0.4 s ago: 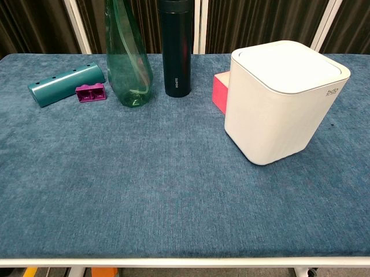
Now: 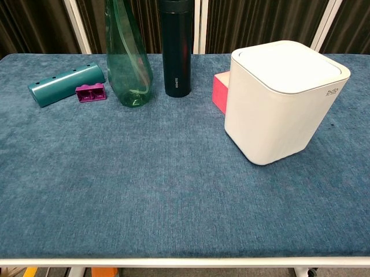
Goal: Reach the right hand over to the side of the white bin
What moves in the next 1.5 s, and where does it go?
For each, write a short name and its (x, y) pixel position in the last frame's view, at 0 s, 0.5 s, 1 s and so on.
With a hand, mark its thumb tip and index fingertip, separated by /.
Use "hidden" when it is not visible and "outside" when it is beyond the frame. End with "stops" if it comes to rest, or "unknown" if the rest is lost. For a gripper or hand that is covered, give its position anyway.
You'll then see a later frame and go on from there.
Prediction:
black robot hand: outside (369, 45)/(332, 24) (353, 81)/(322, 63) (342, 93)/(314, 74)

